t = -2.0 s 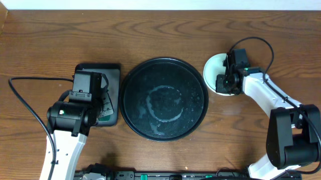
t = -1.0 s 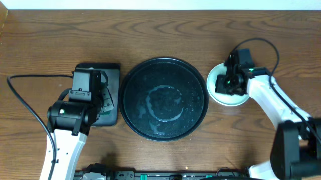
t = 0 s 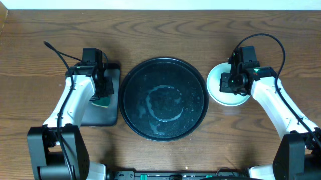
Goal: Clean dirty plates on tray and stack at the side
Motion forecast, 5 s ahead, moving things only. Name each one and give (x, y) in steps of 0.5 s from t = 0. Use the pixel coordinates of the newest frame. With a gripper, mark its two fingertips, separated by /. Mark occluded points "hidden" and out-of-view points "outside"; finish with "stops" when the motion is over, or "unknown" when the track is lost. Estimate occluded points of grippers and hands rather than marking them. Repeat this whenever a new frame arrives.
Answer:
robot's left gripper: (100, 92)/(102, 92) (99, 92)/(105, 92) (83, 76)/(103, 71) stops
robot's right gripper: (226, 86)/(226, 86) (222, 85)/(230, 86) (220, 77)/(244, 77) (220, 77)/(245, 77) (220, 77)/(245, 77) (227, 67)/(254, 68) (254, 66)/(290, 67) (266, 102)/(304, 103) (253, 96)/(285, 94) (238, 100)/(266, 100) (234, 103)/(262, 102)

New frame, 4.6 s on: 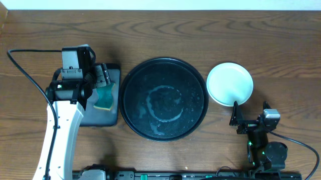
robot's left gripper: (82, 76)/(103, 71) (82, 76)/(103, 71) (82, 76)/(103, 71) (82, 76)/(103, 71) (72, 74)/(95, 68) (53, 90)/(80, 83) (58, 131)/(84, 125) (66, 123)/(90, 117) (61, 97)/(84, 94) (74, 97)/(94, 93) (86, 104)/(106, 100)

